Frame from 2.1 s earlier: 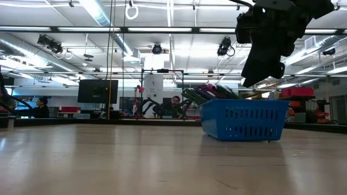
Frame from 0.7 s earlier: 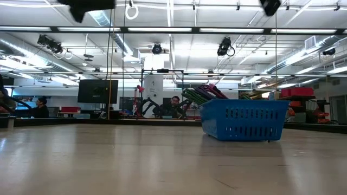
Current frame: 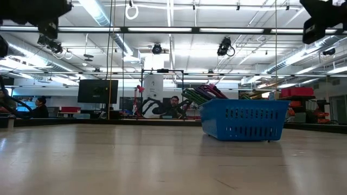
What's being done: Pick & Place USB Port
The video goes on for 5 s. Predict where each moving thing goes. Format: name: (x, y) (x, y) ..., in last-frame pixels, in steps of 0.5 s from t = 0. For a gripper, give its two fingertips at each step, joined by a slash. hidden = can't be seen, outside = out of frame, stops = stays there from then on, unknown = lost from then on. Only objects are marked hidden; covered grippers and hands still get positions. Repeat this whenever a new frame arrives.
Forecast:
robot's left gripper: (70, 0)/outside (50, 28)/(42, 23) (48, 33)/(40, 28) (49, 32)/(41, 27) (84, 37)/(81, 33) (91, 30)/(91, 26) (92, 36)/(93, 33) (92, 40)/(93, 37) (92, 40)/(93, 38) (92, 40)/(93, 37) (90, 48)/(87, 45)
robot's right gripper: outside outside/(304, 15) (323, 14)/(302, 27) (323, 6)/(302, 21) (286, 9)/(278, 21) (277, 14)/(274, 24) (275, 19)/(274, 28) (274, 23)/(273, 32) (272, 48)/(268, 51) (277, 45)/(270, 50) (277, 45)/(270, 50)

